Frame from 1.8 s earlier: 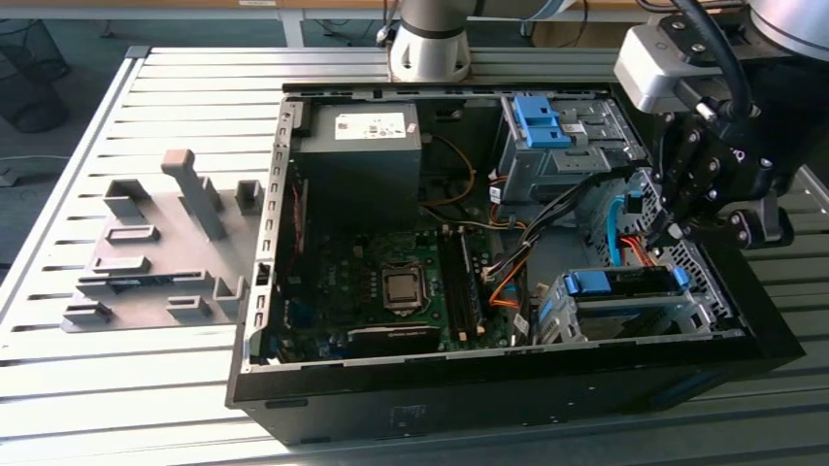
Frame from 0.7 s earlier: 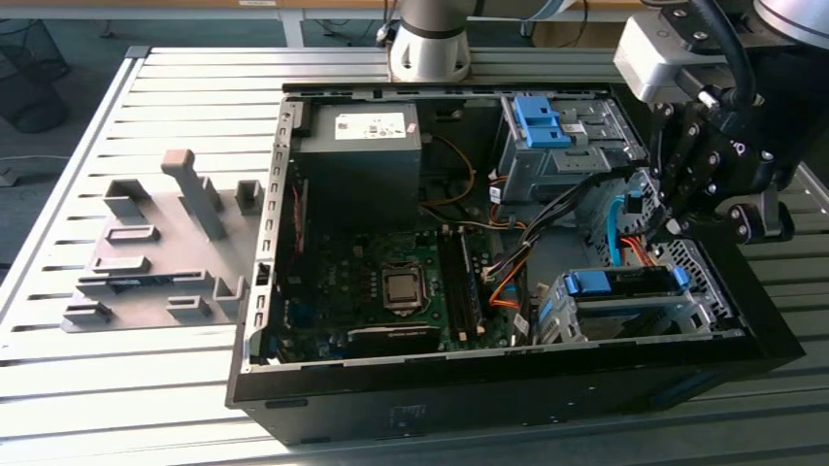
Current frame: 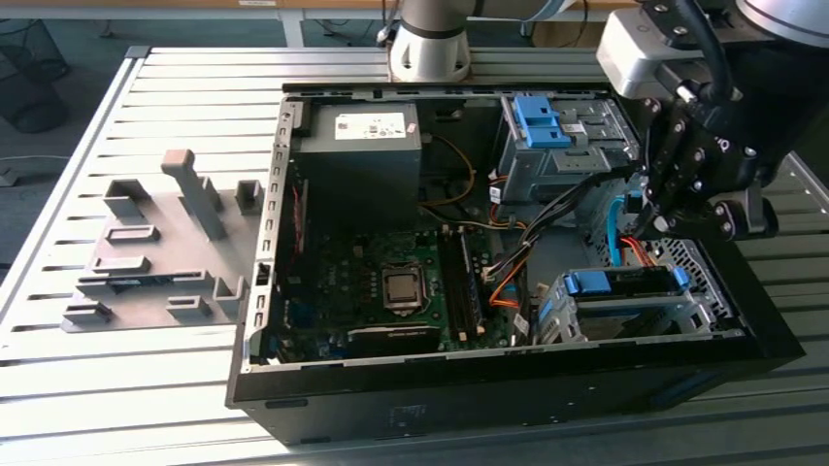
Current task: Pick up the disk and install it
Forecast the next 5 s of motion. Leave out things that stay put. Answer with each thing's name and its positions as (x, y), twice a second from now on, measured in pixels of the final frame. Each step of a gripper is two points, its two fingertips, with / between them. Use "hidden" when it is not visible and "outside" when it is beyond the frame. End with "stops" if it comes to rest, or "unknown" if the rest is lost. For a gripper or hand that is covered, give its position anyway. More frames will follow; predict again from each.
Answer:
gripper: (650, 229)/(651, 230) (644, 217)/(644, 217) (639, 199)/(639, 199) (638, 189)/(638, 189) (636, 188)/(636, 189) (630, 184)/(636, 194) (625, 184)/(631, 196) (627, 191)/(634, 202) (632, 199)/(639, 209) (634, 206)/(641, 217) (631, 211)/(638, 222)

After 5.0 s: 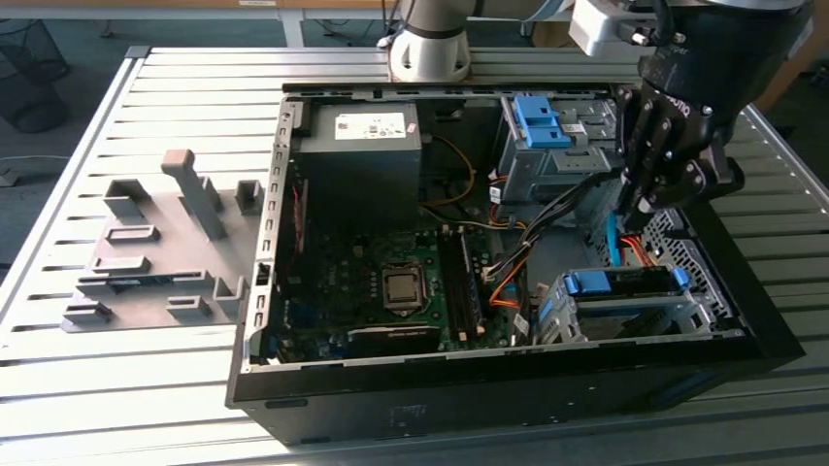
gripper: (631, 211)/(638, 222) (633, 215)/(637, 219) (633, 215)/(637, 219) (633, 215)/(637, 219) (633, 214)/(637, 219) (628, 207)/(631, 212) (627, 208)/(630, 213) (628, 217)/(631, 222) (625, 212)/(627, 218) (628, 224)/(630, 230) (628, 234)/(630, 239)

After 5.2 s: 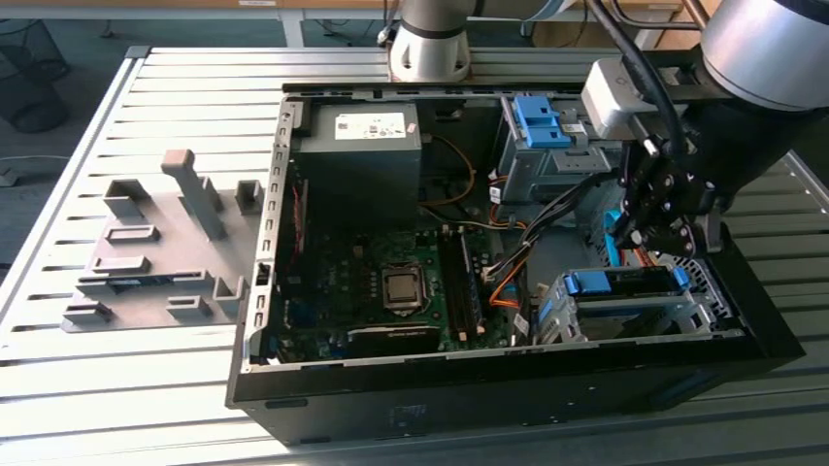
gripper: (627, 235)/(630, 241) (628, 235)/(630, 241) (628, 235)/(630, 241) (628, 237)/(631, 243) (630, 242)/(633, 248) (630, 242)/(632, 248) (632, 249)/(634, 255) (633, 255)/(635, 261) stops

